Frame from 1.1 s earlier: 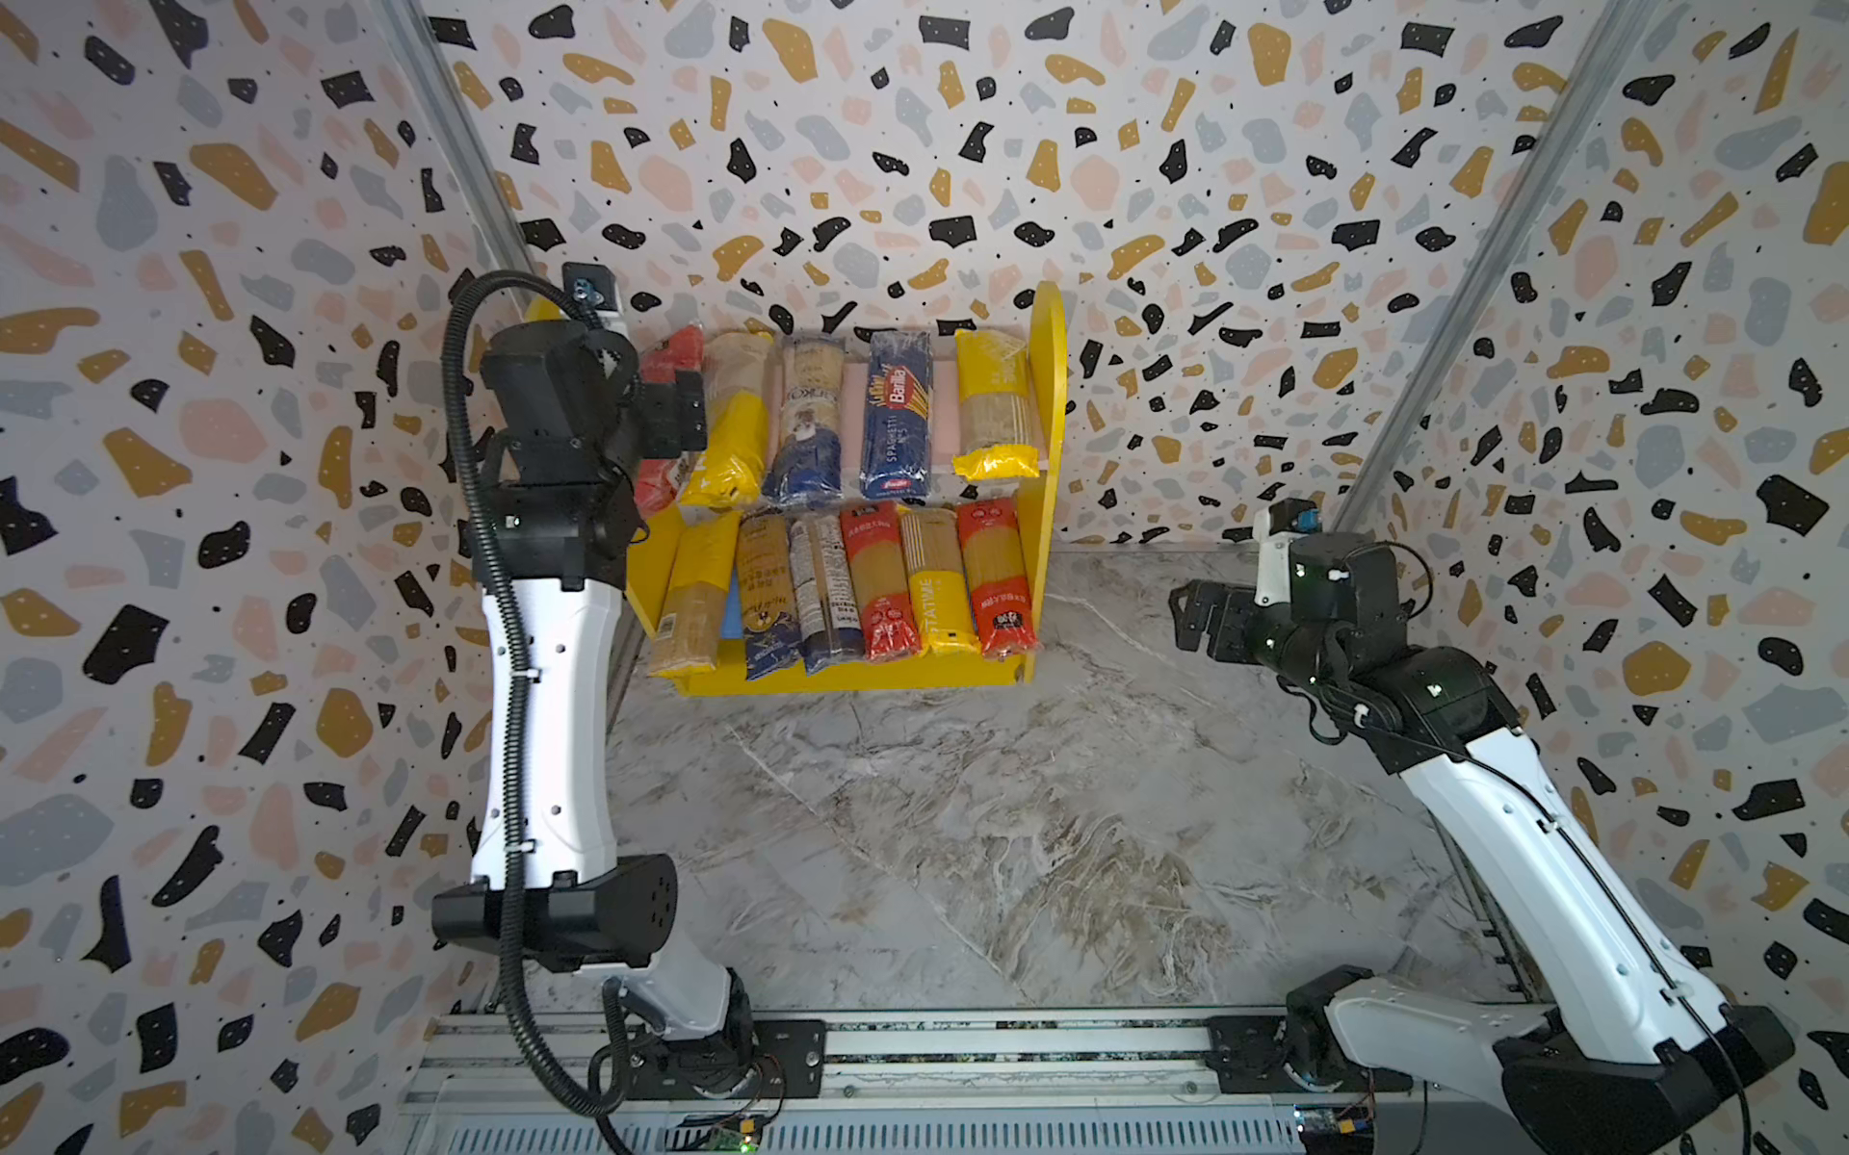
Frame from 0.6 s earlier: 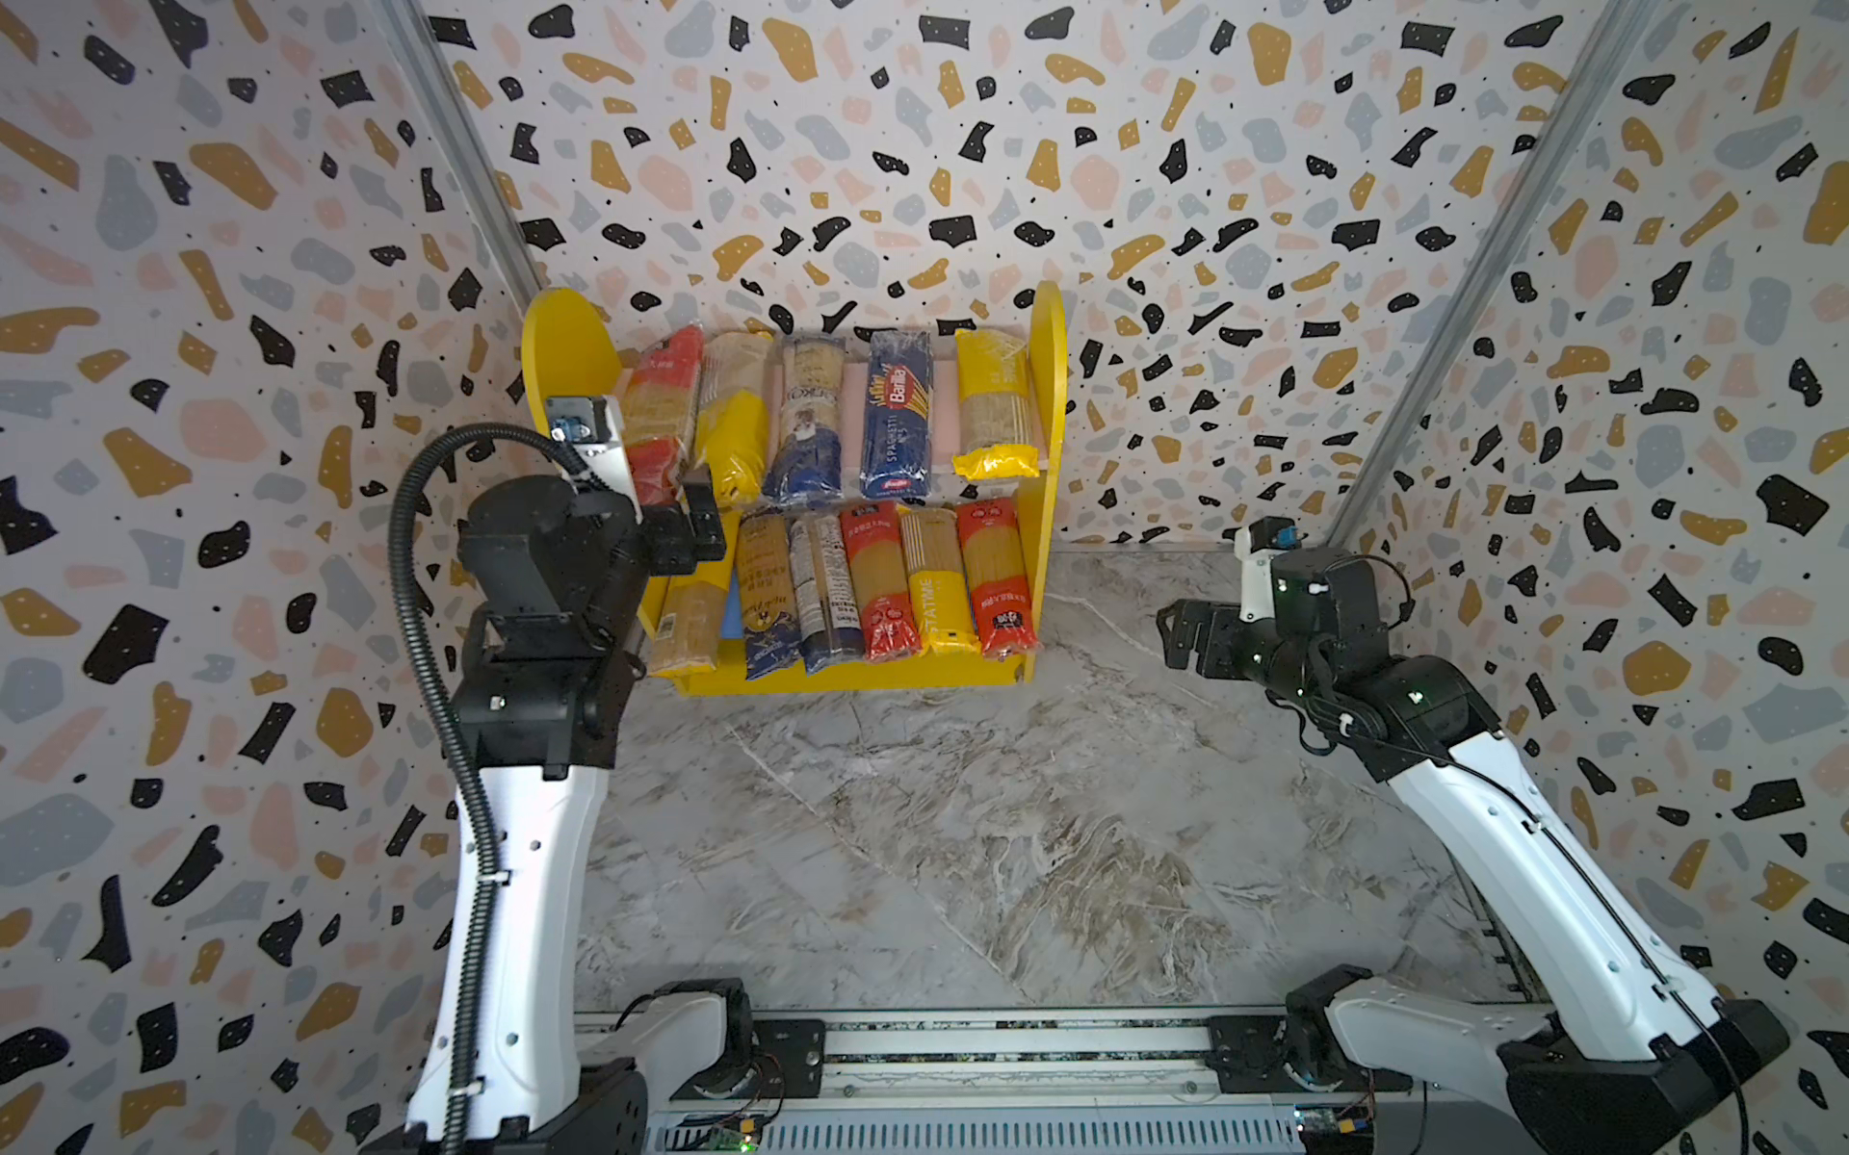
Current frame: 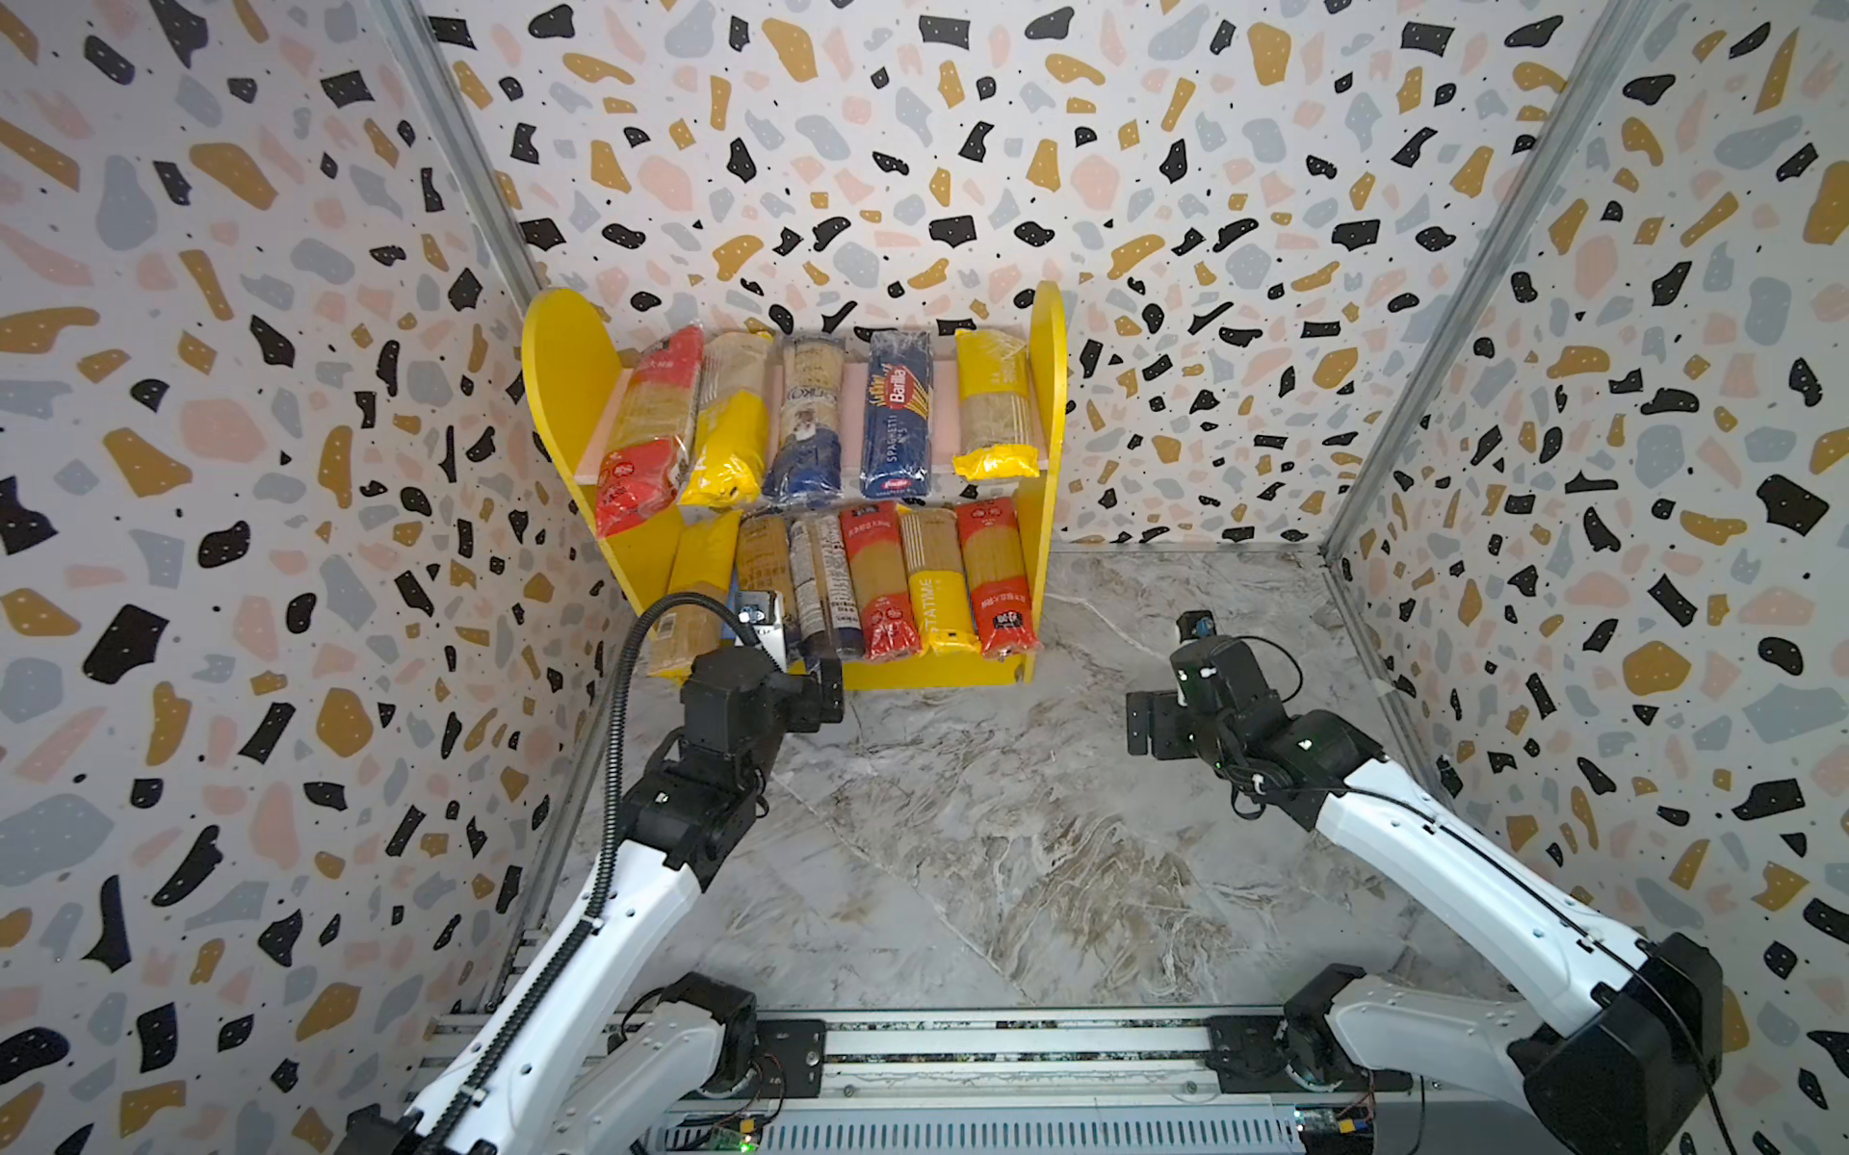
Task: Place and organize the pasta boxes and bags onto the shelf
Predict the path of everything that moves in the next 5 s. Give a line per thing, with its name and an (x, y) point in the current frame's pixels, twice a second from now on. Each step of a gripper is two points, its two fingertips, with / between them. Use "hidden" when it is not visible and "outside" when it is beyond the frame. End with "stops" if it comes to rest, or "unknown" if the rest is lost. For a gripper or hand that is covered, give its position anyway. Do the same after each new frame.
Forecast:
robot's left gripper: (741, 651)/(825, 650) (738, 715)/(819, 702) (701, 754)/(780, 732) (684, 757)/(760, 731) (681, 747)/(756, 722) (684, 746)/(759, 722) (691, 742)/(766, 721) stops
robot's right gripper: (1129, 709)/(1206, 704) (1127, 744)/(1202, 729) (1194, 721)/(1269, 726) (1206, 700)/(1278, 707) stops

